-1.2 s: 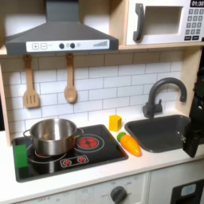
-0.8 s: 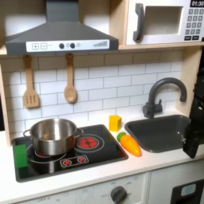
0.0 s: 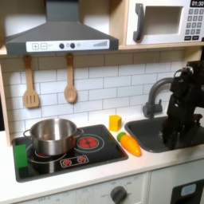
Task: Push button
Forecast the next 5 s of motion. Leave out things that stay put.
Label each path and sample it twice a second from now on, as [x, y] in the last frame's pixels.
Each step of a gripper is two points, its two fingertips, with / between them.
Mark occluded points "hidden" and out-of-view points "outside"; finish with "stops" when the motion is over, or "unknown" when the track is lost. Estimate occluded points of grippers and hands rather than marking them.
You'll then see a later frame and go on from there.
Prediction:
gripper: [170, 146]/[181, 142] [155, 134]/[156, 134] [137, 122]/[137, 122] [118, 106]/[118, 106] [106, 94]/[106, 94] [98, 83]/[98, 83] [95, 71]/[95, 71] [92, 60]/[92, 60] [89, 54]/[89, 54] [83, 51]/[83, 51] [79, 50]/[79, 50]

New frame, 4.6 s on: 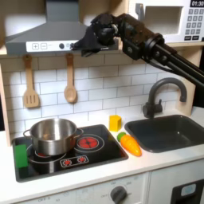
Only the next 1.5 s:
gripper: [82, 51]/[82, 51] [78, 51]/[78, 51] [73, 50]/[73, 50] [72, 46]/[72, 46]

